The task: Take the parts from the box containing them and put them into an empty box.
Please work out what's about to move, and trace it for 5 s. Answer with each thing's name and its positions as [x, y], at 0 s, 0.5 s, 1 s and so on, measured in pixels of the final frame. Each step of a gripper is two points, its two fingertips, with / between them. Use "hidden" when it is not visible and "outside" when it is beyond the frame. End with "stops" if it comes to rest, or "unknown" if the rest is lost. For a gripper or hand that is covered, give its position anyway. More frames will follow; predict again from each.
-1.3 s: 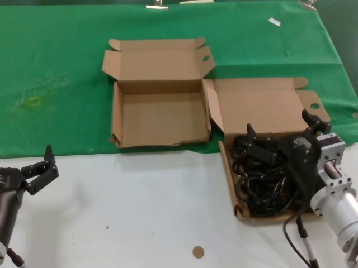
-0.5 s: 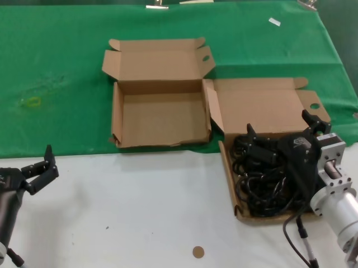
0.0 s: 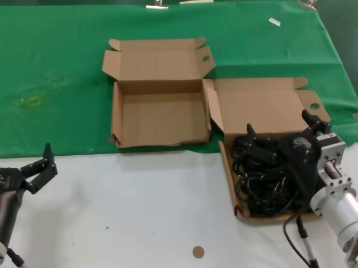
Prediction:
black bundled power cord: [276, 178] [276, 178] [276, 178] [276, 178] [276, 178] [276, 178] [276, 178] [276, 178] [276, 177] [276, 174] [255, 157]
robot's left gripper: outside/[49, 145] outside/[44, 142] [10, 140]/[33, 139] [17, 139]/[26, 138] stops
robot's right gripper: [251, 128]/[304, 114] [252, 130]/[305, 116] [256, 138]/[308, 118] [253, 161]/[295, 125] [275, 179]/[301, 128] [296, 207]/[301, 149] [300, 203]/[298, 148] [294, 198]/[291, 157] [290, 191]/[288, 168] [289, 180]/[288, 172] [277, 160]/[277, 154]

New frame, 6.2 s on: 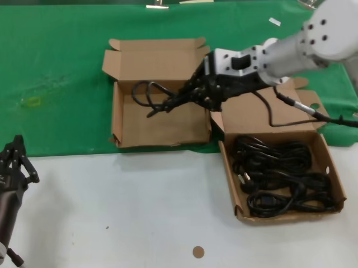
black bundled power cord: [171, 98] [164, 103] [158, 107] stops
robot's left gripper: [20, 139]/[24, 138] [20, 139]/[24, 138] [20, 139]/[24, 138] [19, 139]/[24, 138] [17, 139]/[26, 138] [4, 142]/[37, 140] outside/[45, 143] outside/[50, 145] stops
robot's right gripper: [183, 97]/[182, 91] [171, 88]/[171, 82] [173, 85]/[172, 73] [173, 90]/[171, 67] [159, 105]/[163, 64] [154, 114]/[173, 65] [167, 115]/[201, 73] [199, 117]/[244, 87] [243, 124]/[295, 109] [250, 126]/[303, 112] [250, 126]/[303, 112]

